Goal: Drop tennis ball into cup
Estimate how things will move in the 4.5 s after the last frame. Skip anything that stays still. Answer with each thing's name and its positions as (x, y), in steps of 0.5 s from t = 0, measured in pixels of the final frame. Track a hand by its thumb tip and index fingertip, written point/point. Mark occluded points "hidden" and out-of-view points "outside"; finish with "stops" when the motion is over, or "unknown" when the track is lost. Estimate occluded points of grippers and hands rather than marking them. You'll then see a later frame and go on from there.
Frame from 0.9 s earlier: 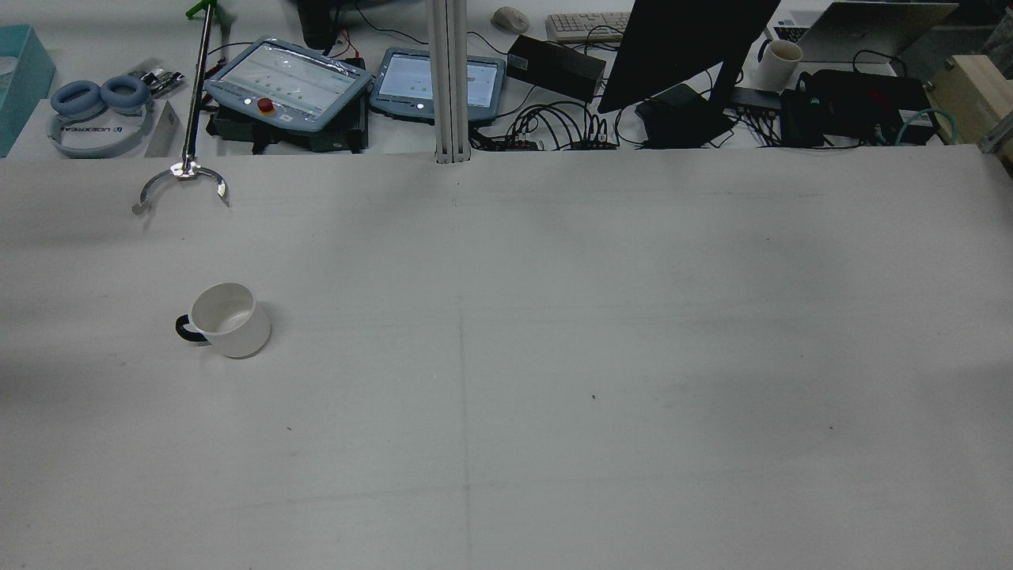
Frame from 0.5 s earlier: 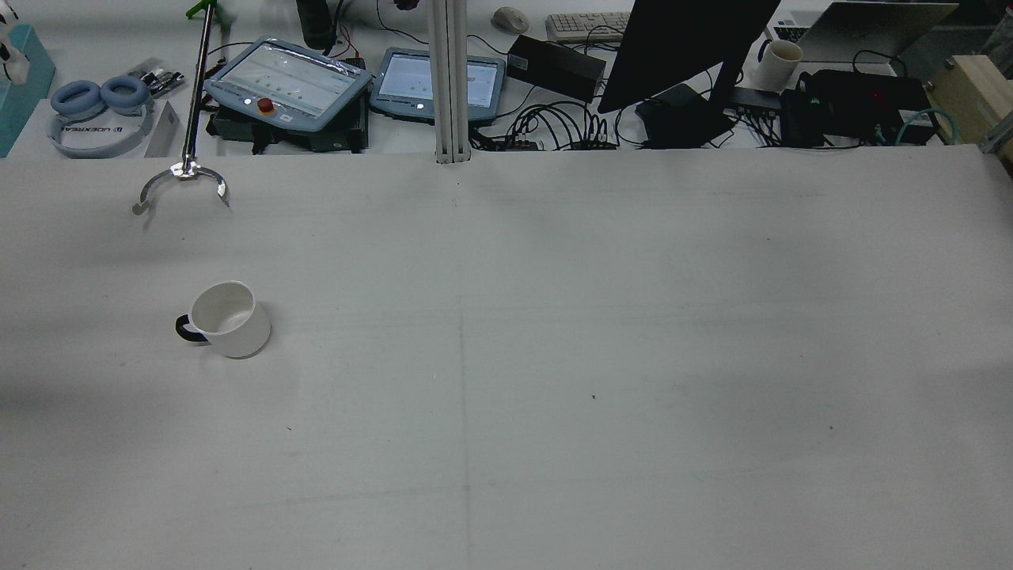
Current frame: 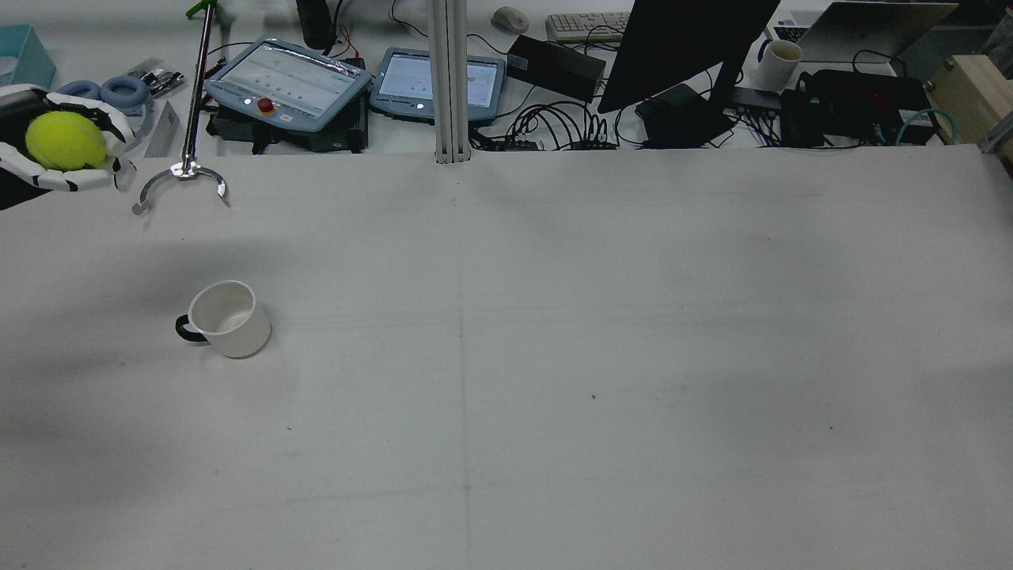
yellow tennis ball: (66, 142) (97, 191) (128, 240) (164, 259) (198, 241) (190, 251) (193, 269) (216, 300) (229, 316) (231, 315)
robot hand: (111, 179)/(123, 190) (135, 224)/(152, 233) (160, 269)/(180, 277) (196, 286)/(215, 294) (226, 266)/(247, 274) (215, 271)/(241, 253) (197, 245)/(227, 210) (169, 162)/(198, 128) (154, 119)/(182, 84) outside

